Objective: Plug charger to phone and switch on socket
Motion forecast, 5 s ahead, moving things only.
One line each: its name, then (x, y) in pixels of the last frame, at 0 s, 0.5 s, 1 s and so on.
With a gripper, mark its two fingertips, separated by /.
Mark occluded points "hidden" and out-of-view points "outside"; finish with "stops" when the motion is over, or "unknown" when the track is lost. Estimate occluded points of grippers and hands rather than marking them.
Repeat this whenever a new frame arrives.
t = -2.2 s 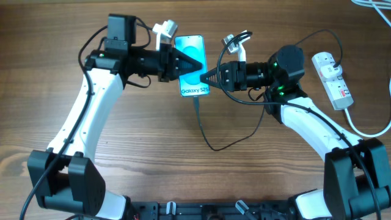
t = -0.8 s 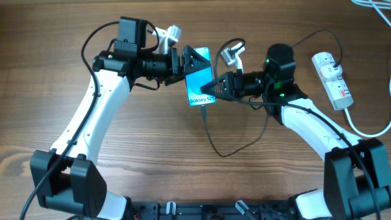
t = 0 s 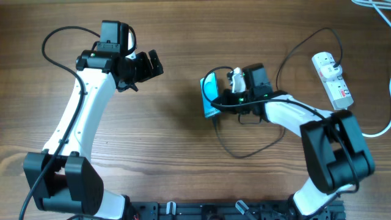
robot's right gripper: (212, 103)/(213, 104) (207, 106)/(209, 107) (203, 104)/(213, 107) (218, 103)/(239, 104) (226, 90)/(254, 91) (330, 69)/(356, 89) (356, 80)/(378, 103) (343, 79)/(363, 99) (344, 76)/(363, 96) (342, 78)/(362, 98) (339, 80)/(359, 100)

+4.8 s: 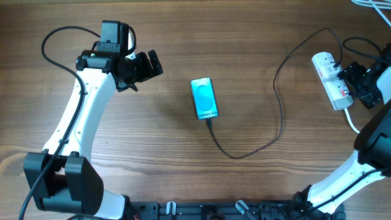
robot's right gripper: (342, 78)/(362, 99) (334, 82)/(353, 101) (340, 77)/(362, 97) (346, 79)/(369, 99) (343, 88)/(367, 107) (344, 85)/(368, 103) (346, 86)/(368, 106) (341, 76)/(360, 96) (336, 82)/(354, 102) (335, 71)/(358, 88) (339, 61)/(363, 76)

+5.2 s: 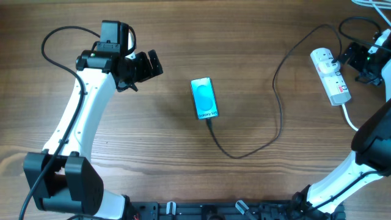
robot's left gripper: (133, 79)/(160, 68) (133, 79)/(160, 68) (128, 65)/(156, 54) (149, 94)/(174, 88) (147, 114)/(170, 107) (137, 127)/(158, 118) (134, 136)/(156, 127) (129, 133)/(153, 126) (115, 119)/(143, 117) stops

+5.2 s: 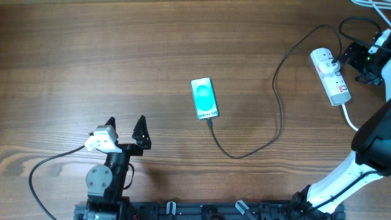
robot's right gripper: (342, 57)/(366, 72) (343, 56)/(367, 71) (385, 21)/outside (334, 76)/(364, 91) (282, 95)/(312, 99) (273, 126)/(301, 128) (275, 126)/(303, 128) (283, 114)/(314, 115) (288, 111)/(320, 112) stops

